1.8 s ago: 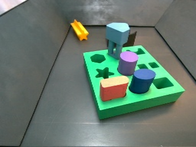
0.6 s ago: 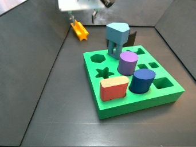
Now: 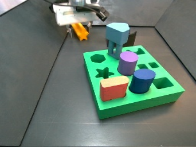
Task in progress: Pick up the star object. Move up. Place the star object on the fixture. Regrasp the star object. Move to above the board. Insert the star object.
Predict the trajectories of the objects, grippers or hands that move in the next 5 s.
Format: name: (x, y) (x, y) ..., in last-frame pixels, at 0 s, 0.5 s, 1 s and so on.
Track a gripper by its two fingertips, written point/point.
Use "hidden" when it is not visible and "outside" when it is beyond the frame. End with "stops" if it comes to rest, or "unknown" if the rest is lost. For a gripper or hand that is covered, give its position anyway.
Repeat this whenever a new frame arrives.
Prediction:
yellow star peg: (80, 30) (79, 31) (79, 27) (79, 24) (78, 20) (78, 10) (78, 2) (81, 0) (86, 0) hidden (109, 0)
gripper: (88, 34)/(73, 37) (85, 37)/(78, 39) (85, 37)/(79, 39) (85, 34)/(79, 36) (85, 27)/(78, 29) (85, 17)/(78, 19) (84, 5)/(76, 7) outside/(79, 0) outside outside (114, 3)/(104, 3)

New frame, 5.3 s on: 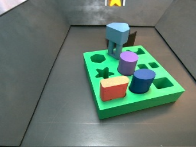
yellow star peg: (115, 1) (122, 4) (122, 7) (122, 16) (122, 25) (122, 29) stops
gripper: (121, 6)/(111, 6) (130, 7)/(119, 7) (131, 6)/(121, 6) (131, 8)/(121, 8) (129, 26)/(119, 25) (134, 31)/(114, 31) (139, 13)/(116, 13) outside outside outside outside

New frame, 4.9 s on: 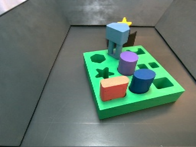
yellow star peg: (122, 30) (122, 30) (122, 30) (122, 30) (122, 30) (122, 30) (122, 30) hidden hidden (131, 0) (125, 0)
gripper: outside outside outside outside outside (137, 10)/(116, 10) (134, 25)/(115, 25) (130, 27)/(121, 27) (137, 10)/(127, 10) outside outside

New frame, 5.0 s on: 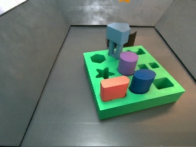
yellow star peg: (125, 0) (106, 0) (95, 2) (96, 6) (97, 9) (106, 19) (111, 26) (109, 29) (108, 35) (107, 44) (107, 48)
gripper: outside outside outside outside outside outside (121, 6)/(102, 3) (118, 16)/(101, 12) (116, 22)/(100, 18) (116, 40)/(102, 36) (114, 42)/(99, 37)

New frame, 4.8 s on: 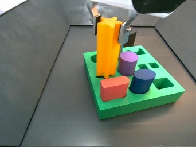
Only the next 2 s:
yellow star peg: (108, 47) (107, 48) (112, 48) (100, 50) (100, 59)
green shape board: (128, 79) (128, 79) (128, 79) (124, 77) (124, 77)
red rounded block: (114, 89) (114, 89) (114, 89) (109, 85) (109, 85)
dark blue oval peg: (142, 81) (142, 81) (142, 81) (137, 79) (137, 79)
gripper: (116, 41)/(101, 36) (114, 43)/(99, 38) (117, 42)/(103, 38) (104, 52)/(92, 47) (104, 65)/(93, 60)

